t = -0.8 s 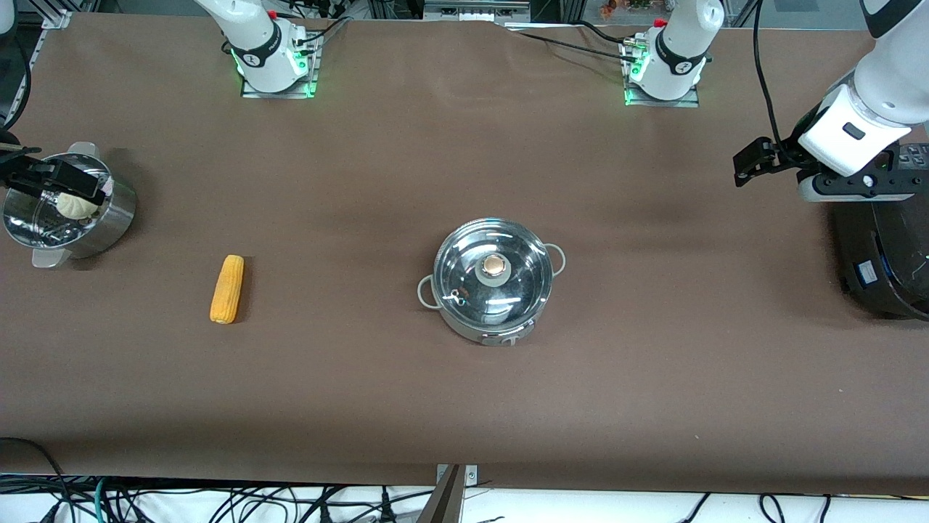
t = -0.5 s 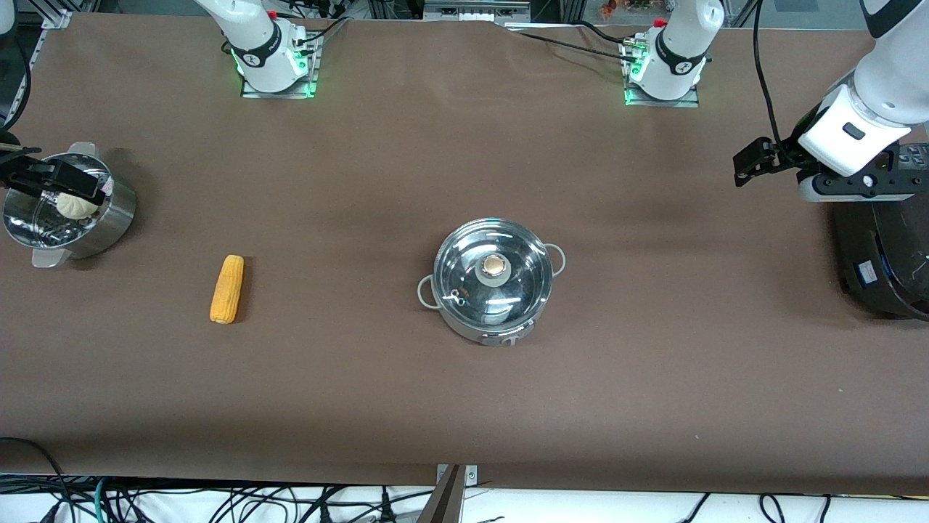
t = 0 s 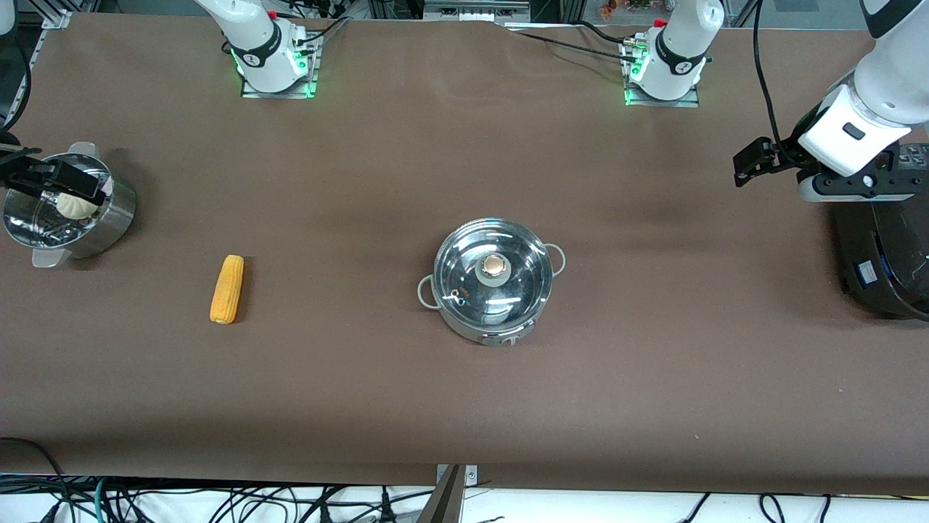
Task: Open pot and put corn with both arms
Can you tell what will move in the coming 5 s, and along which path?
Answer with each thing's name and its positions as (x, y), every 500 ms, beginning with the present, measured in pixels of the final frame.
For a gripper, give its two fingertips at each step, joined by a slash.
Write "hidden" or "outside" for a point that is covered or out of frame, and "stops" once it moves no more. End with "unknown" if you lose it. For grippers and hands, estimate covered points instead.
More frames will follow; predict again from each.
yellow corn cob: (228, 289) (228, 289) (228, 289) (228, 289) (228, 289) (228, 289) (228, 289) (228, 289) (220, 273) (250, 261) (343, 260)
glass pot lid with knob: (493, 272) (493, 272) (493, 272) (493, 272) (493, 272) (493, 272) (508, 262) (620, 259) (647, 266) (659, 270) (659, 270)
robot's left gripper: (738, 181)/(796, 180) (737, 180)/(794, 180) (615, 184)/(667, 191) (485, 248)/(529, 251) (471, 260)/(514, 263) (477, 265)/(505, 268) (491, 250)/(516, 252) (606, 246)/(633, 253) (679, 267)/(701, 276) (660, 254)/(692, 268) (703, 209)/(756, 224)
robot's right gripper: (43, 192)/(99, 199) (43, 192)/(99, 199) (43, 193)/(99, 200) (47, 198)/(103, 205) (97, 260)/(147, 266) (169, 294)/(208, 300) (202, 286)/(238, 294) (214, 281)/(248, 288) (217, 277)/(234, 279) (247, 242)/(266, 244) (399, 239)/(415, 240)

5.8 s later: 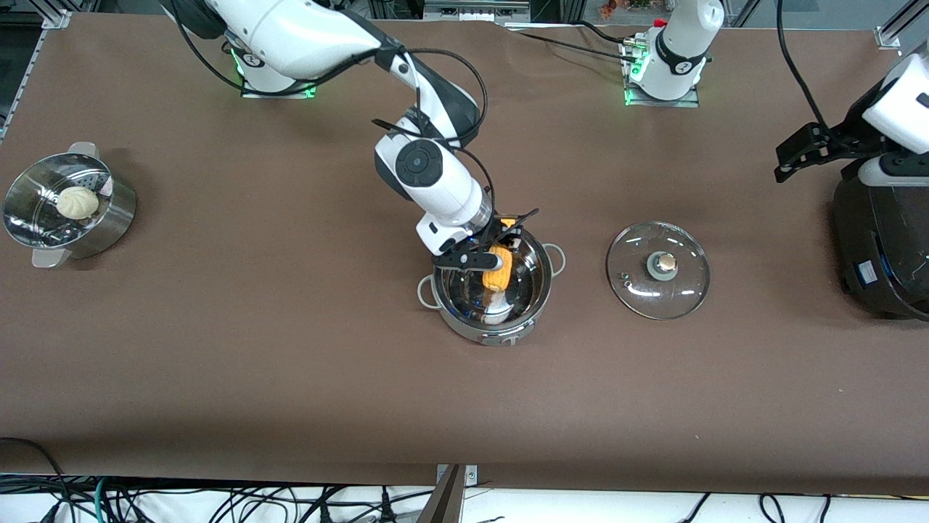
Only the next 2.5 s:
yellow corn cob: (499, 257) (495, 276) (493, 288) stops
robot's right gripper: (495, 247)/(509, 247) (484, 262)/(509, 262) (416, 255)/(462, 259) (233, 272)/(282, 282) (117, 254)/(168, 263) (81, 221)/(133, 231)

